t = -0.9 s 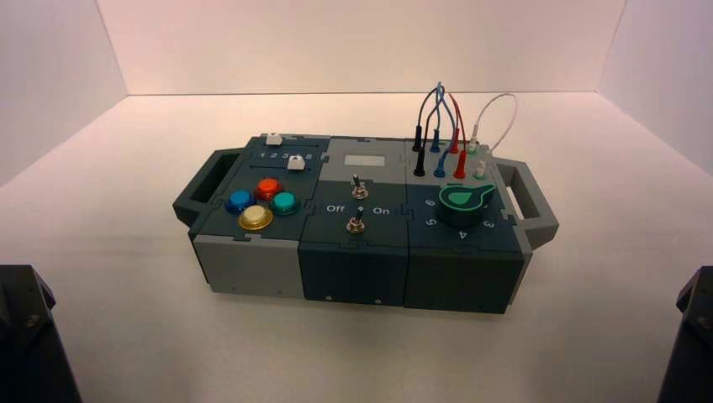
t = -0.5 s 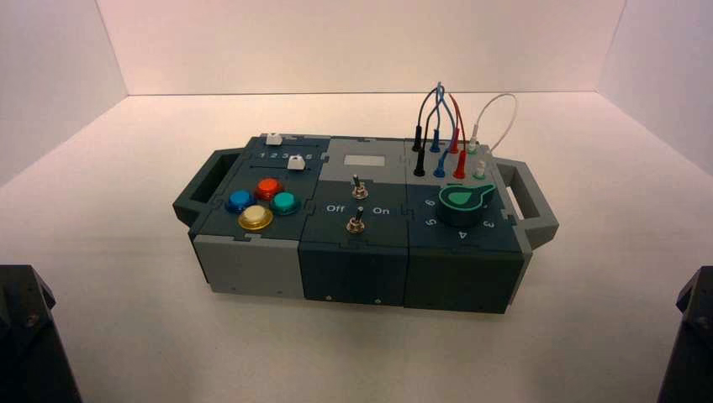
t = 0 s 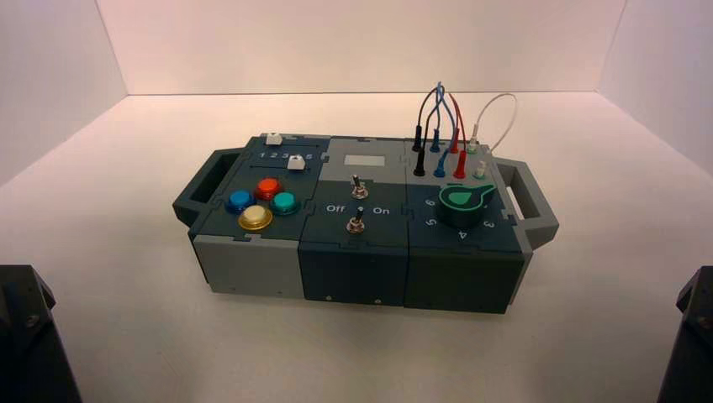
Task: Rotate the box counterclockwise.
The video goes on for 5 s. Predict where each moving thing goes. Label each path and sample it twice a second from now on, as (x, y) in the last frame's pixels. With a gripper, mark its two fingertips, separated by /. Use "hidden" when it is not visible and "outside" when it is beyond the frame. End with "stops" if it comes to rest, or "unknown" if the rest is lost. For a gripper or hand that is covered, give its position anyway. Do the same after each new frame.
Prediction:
control box with buttons and wires: (363, 219) (363, 219) (363, 219) (363, 219) (363, 219) (363, 219) (362, 222) (354, 220) (348, 213) stops
robot's left gripper: outside outside (255, 54)/(255, 54) (275, 107)/(275, 107) (286, 109)/(286, 109) (285, 134)/(285, 134) (287, 151)/(287, 151) (280, 158)/(280, 158) (277, 147)/(277, 147) (274, 150)/(274, 150) (274, 164)/(274, 164)
robot's right gripper: outside outside (426, 128)/(427, 128) (451, 240)/(451, 240) (470, 286)/(471, 286) (468, 305)/(469, 305) (481, 289)/(482, 288) (497, 266)/(498, 266) (491, 214)/(492, 214) (487, 213)/(488, 213) (496, 186)/(496, 186)

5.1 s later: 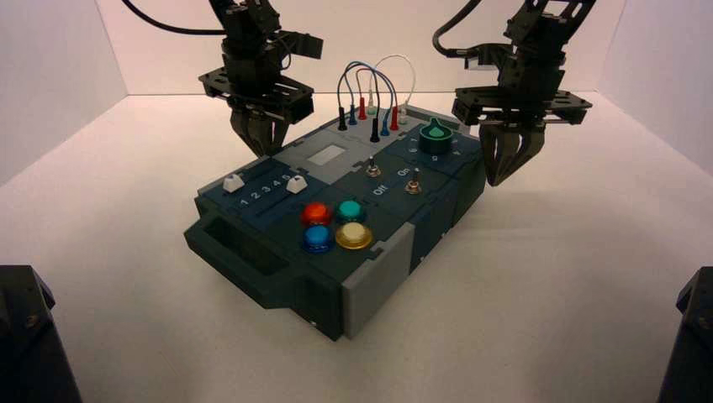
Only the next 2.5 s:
control box with buttons and wires: (349, 210) (355, 209) (365, 207) (377, 203) stops
robot's left gripper: (275, 167)/(275, 167) (280, 169)/(280, 169) (287, 167)/(288, 167) (292, 169)/(293, 169) (289, 154)/(290, 154) (238, 79)/(239, 79)
robot's right gripper: (493, 181)/(493, 181) (480, 162)/(480, 162) (464, 150)/(464, 150) (455, 132)/(455, 132) (467, 139)/(467, 139) (504, 101)/(505, 101)

